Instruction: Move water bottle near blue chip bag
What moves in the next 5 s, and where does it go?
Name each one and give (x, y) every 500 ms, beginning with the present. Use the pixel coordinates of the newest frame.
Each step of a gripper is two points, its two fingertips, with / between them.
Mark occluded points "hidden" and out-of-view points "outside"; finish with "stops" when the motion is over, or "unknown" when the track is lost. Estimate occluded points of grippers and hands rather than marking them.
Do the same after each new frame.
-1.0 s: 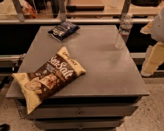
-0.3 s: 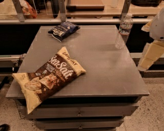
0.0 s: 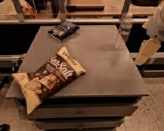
clear plastic water bottle: (124, 32) (124, 32) (124, 32) (124, 32) (124, 32) (123, 31) (122, 28) (121, 26) (117, 26) (102, 18) (92, 17)
robot gripper with tan fingers: (138, 64)/(137, 59) (133, 54)/(133, 50) (129, 46)/(130, 42) (123, 42)/(125, 38) (117, 39)/(119, 35) (115, 35)/(117, 31) (114, 30)/(117, 27) (113, 27)/(116, 25) (110, 27)/(112, 24) (95, 19)/(97, 17) (85, 18)/(87, 16)

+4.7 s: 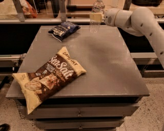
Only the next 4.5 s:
clear plastic water bottle: (97, 16) (89, 18) (82, 21) (78, 23) (75, 23) (72, 24) (70, 24) stops
robot gripper with tan fingers: (90, 16)/(92, 14) (83, 18)/(85, 16) (76, 20)/(78, 18) (72, 22)/(74, 20) (68, 23)/(71, 20) (66, 25)/(68, 22) (63, 27)/(66, 24) (61, 31)/(65, 25) (68, 30)/(71, 25) (75, 29)/(78, 25)

